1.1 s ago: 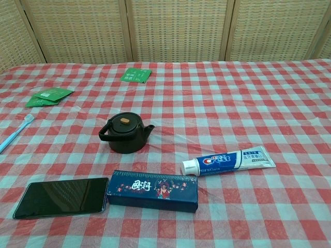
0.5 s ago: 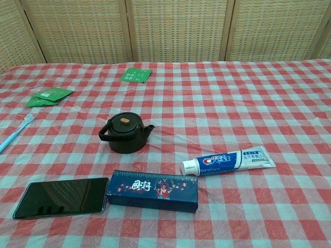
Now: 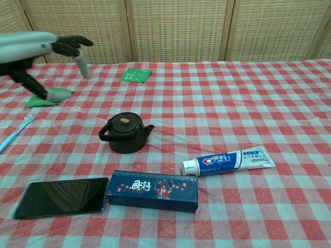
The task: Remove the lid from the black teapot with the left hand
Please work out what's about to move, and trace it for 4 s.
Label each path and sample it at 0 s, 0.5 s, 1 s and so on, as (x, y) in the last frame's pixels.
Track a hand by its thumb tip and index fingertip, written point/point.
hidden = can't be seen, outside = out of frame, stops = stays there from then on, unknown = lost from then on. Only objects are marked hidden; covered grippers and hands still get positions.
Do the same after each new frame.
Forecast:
black teapot lid with wooden knob: (125, 123) (125, 123) (125, 123) (125, 123) (125, 123) (119, 114) (106, 89) (80, 118) (86, 127)
left robot hand: (70, 95)/(87, 78) (124, 114)/(133, 105) (124, 122)/(130, 115) (124, 123)/(130, 116) (125, 124)/(129, 118) (120, 114)/(122, 109) (107, 88)/(108, 83) (80, 118)/(81, 113) (74, 118)/(89, 72)

